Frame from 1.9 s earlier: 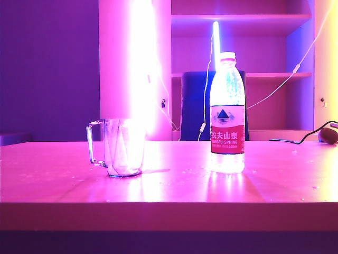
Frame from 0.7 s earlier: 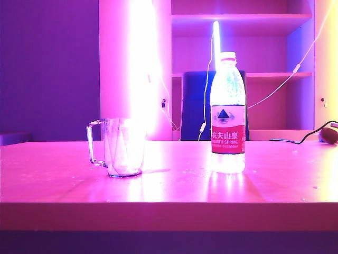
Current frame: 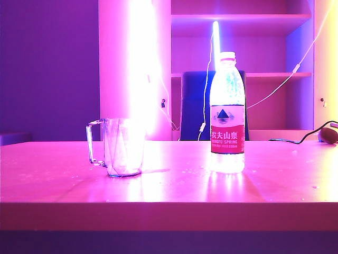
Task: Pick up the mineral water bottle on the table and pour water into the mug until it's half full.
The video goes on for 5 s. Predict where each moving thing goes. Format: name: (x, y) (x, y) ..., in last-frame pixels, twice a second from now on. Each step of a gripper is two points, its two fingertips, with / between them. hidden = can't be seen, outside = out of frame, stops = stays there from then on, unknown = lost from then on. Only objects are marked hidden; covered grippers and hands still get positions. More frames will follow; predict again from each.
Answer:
clear water bottle with red label: (228, 113) (228, 113) (228, 113) (226, 113) (220, 101) (202, 95) (198, 110) (198, 98) (198, 93) (194, 94) (204, 99)
robot's right gripper: outside (249, 92)/(278, 102) (216, 117)/(242, 121) (203, 126)/(221, 129) (210, 118)/(225, 113) (198, 113)/(206, 98) (204, 126)/(203, 108) (205, 111)/(202, 92) (208, 106)/(204, 87) (202, 106)/(199, 86) (192, 115)/(203, 99)

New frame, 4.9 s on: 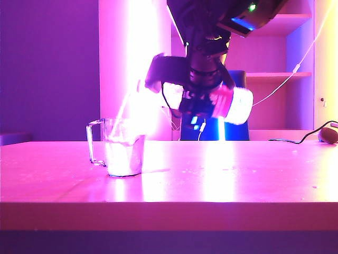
clear water bottle with red label: (194, 97) (227, 103) (251, 109) (250, 113) (254, 113) (259, 113) stops
robot's right gripper: (198, 114)/(203, 95) (205, 112)/(224, 111) (235, 125)/(260, 127) (229, 129)/(263, 132) (239, 126)/(276, 129) (258, 111)/(300, 115) (279, 54)/(280, 54) (249, 36)/(250, 37) outside outside outside

